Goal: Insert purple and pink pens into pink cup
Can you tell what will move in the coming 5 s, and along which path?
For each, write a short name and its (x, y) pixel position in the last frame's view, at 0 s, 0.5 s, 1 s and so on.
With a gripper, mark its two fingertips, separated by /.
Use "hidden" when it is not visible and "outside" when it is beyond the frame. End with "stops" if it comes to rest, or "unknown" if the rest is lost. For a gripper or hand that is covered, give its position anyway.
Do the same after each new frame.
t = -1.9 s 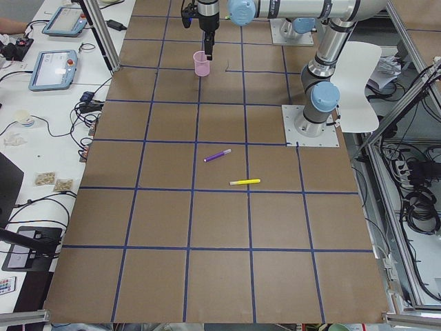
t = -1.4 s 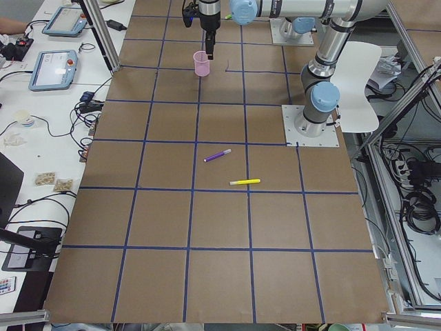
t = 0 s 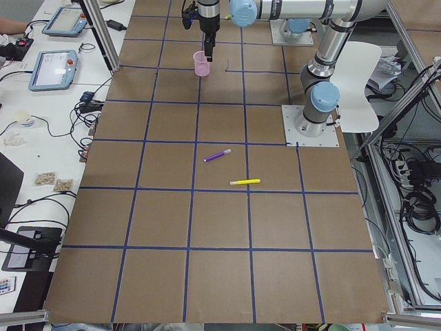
robot's left gripper: (210, 62)/(213, 48) (207, 62)/(210, 48) (203, 62)/(206, 48) (205, 63)/(208, 49) (207, 76)/(207, 62) (204, 114)/(198, 98) (211, 143)/(202, 127) (207, 153)/(199, 137) (206, 159)/(198, 144) (208, 163)/(202, 150) (209, 165)/(203, 154)
robot's right gripper: outside outside outside outside outside (215, 1)/(203, 1) (218, 4)/(208, 5) (218, 7)/(209, 8) (216, 8)/(211, 9) (214, 6)/(212, 6) outside

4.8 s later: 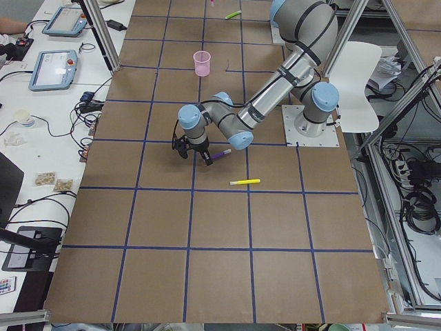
purple pen: (217, 155) (217, 155) (217, 155) (211, 147) (202, 136) (195, 125) (190, 113) (186, 97) (182, 66) (187, 55) (193, 49)
pink pen: (211, 1) (206, 7) (201, 13) hidden hidden hidden hidden hidden (203, 60) stops
robot's left gripper: (209, 165)/(203, 152) (209, 165)/(204, 156) (207, 162)/(205, 159) (199, 159)/(198, 156) (188, 147)/(187, 144) (182, 130)/(181, 127) (180, 122)/(179, 119) (173, 100)/(172, 97) (169, 67)/(169, 64) (179, 51)/(179, 49) (183, 47)/(182, 45)
robot's right gripper: (213, 2)/(210, 2) outside (204, 7)/(201, 7) (202, 28)/(199, 28) (201, 38)/(198, 38) (201, 44)/(197, 44) (206, 43)/(192, 43) (202, 23)/(185, 19) outside outside outside

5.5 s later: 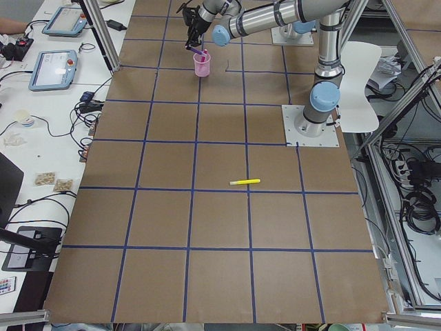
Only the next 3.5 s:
purple pen: (198, 52) (199, 55) (200, 59) (201, 61) stops
robot's left gripper: (187, 50)/(187, 48) (189, 52)/(188, 50) (190, 57)/(189, 55) (191, 54)/(190, 50) (195, 52)/(191, 40) (192, 53)/(191, 41) (191, 63)/(192, 49) (202, 70)/(204, 56)

